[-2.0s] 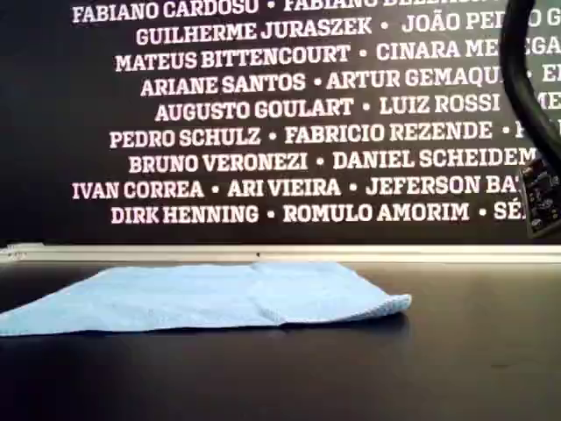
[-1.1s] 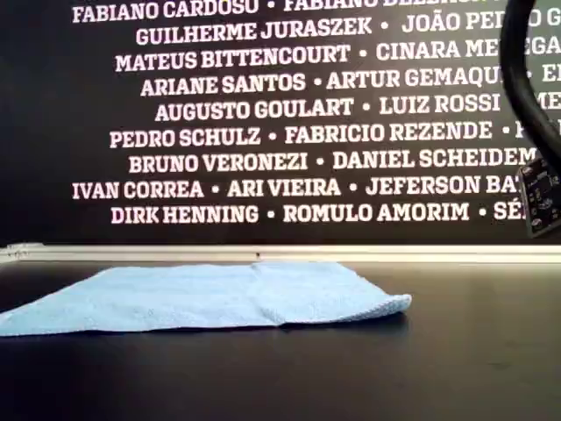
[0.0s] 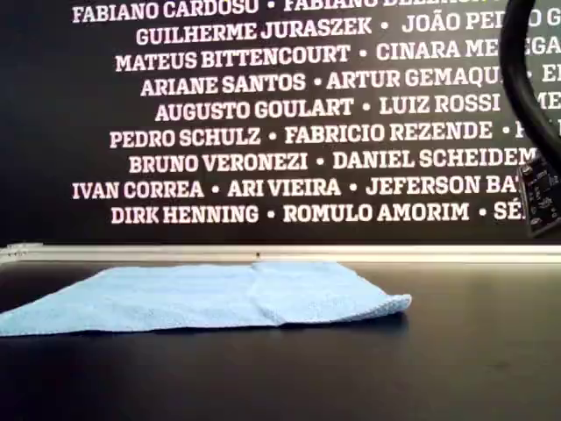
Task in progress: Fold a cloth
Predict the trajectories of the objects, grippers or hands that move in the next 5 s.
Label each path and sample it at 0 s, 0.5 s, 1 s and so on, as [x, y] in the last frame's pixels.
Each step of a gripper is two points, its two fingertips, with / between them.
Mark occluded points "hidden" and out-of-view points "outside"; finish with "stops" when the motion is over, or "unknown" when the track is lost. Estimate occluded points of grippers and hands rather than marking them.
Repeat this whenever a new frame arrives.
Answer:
left gripper: outside outside outside outside outside outside outside [0, 323]/[18, 288] [0, 322]/[29, 287] [3, 323]/[31, 293] [11, 326]/[33, 307]
right gripper: outside outside outside outside outside [487, 268]/[475, 263] [436, 310]/[422, 281] [415, 322]/[403, 292] [401, 318]/[390, 288] [390, 317]/[380, 290] [389, 318]/[379, 299]

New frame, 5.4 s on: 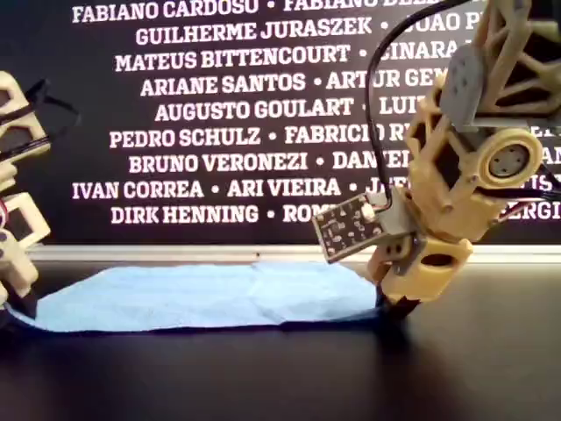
light blue cloth: [216, 296] [215, 297] [215, 297] [221, 300] [231, 301] [240, 288] [234, 284] [234, 280] [240, 272] [247, 267] [241, 282]
left gripper: [18, 328]/[34, 318] [17, 330]/[24, 323] [17, 330]/[23, 323] [0, 332]/[2, 325] [0, 331]/[1, 323] [19, 306]/[23, 300] [51, 255]/[58, 251] [95, 238]/[102, 234] [131, 237]/[137, 232] [138, 240]/[146, 233] [145, 242]/[159, 224]
right gripper: [387, 318]/[379, 307] [387, 318]/[381, 310] [388, 318]/[383, 310] [404, 318]/[399, 310] [413, 307]/[408, 298] [408, 249]/[403, 242] [398, 239]/[392, 234] [385, 237]/[379, 233] [373, 229]/[367, 226] [381, 219]/[374, 215] [392, 223]/[383, 216]

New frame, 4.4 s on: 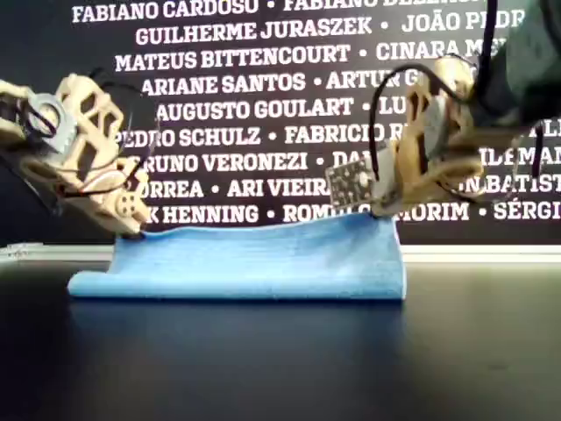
light blue cloth: [248, 264] [242, 279] stops
left gripper: [137, 239]/[143, 235] [143, 242]/[156, 226] [130, 241]/[148, 222] [66, 125]/[89, 100] outside outside outside outside outside [0, 279]/[24, 239] [19, 280]/[44, 238]
right gripper: [379, 218]/[373, 215] [390, 222]/[381, 216] [437, 211]/[427, 203] outside outside outside outside [543, 163]/[534, 153] [540, 189]/[531, 179] [475, 221]/[464, 213] [437, 245]/[428, 235]

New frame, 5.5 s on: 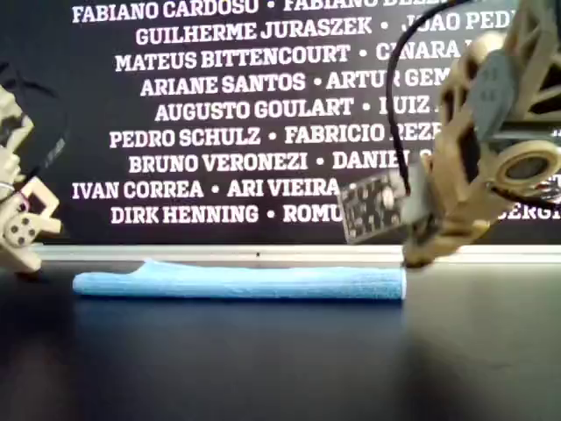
light blue cloth: [241, 282] [241, 282] [241, 282] [241, 282] [241, 282] [242, 283] [243, 283] [241, 288] [240, 296] [232, 304] [228, 306]
left gripper: [42, 282]/[70, 236] [64, 295]/[88, 250] [88, 300]/[108, 254] [99, 299]/[119, 253] [100, 299]/[118, 262] [101, 298]/[112, 276] [101, 297]/[106, 290] [83, 303]/[89, 296] [56, 303]/[61, 296] [25, 319]/[33, 310] [11, 318]/[19, 287]
right gripper: [410, 267]/[404, 254] [383, 294]/[374, 261] [376, 302]/[365, 267] [374, 304]/[363, 269] [373, 304]/[362, 271] [373, 304]/[366, 285] [373, 303]/[368, 292] [375, 309]/[370, 299] [389, 299]/[383, 290] [400, 317]/[394, 305] [408, 311]/[398, 294]

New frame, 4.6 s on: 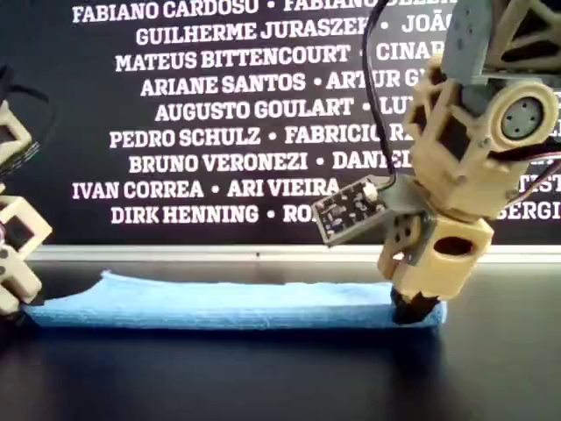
light blue cloth: [231, 305] [228, 307] [225, 308] [225, 308] [225, 308] [225, 308] [224, 308] [222, 308] [201, 297] [180, 286] [150, 283]
left gripper: [19, 323]/[27, 314] [9, 316]/[16, 280] [0, 311]/[8, 253] outside outside outside outside outside outside outside outside
right gripper: [401, 322]/[395, 309] [410, 309]/[399, 290] [422, 281]/[406, 257] [457, 196]/[438, 167] [511, 152]/[499, 120] [513, 292]/[500, 245] [437, 339]/[421, 296] [428, 337]/[412, 303] [316, 263]/[304, 242] [204, 189]/[195, 181] [122, 203]/[114, 196]

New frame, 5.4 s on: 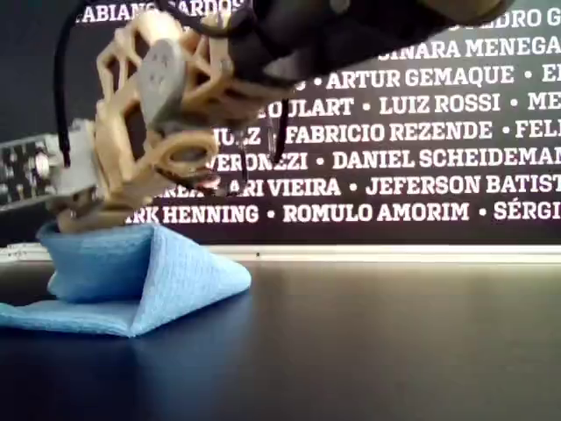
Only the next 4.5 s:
right gripper: [63, 232]/[55, 223] [76, 207]/[68, 186] [228, 63]/[216, 46] outside outside [528, 91]/[510, 77] outside outside outside outside

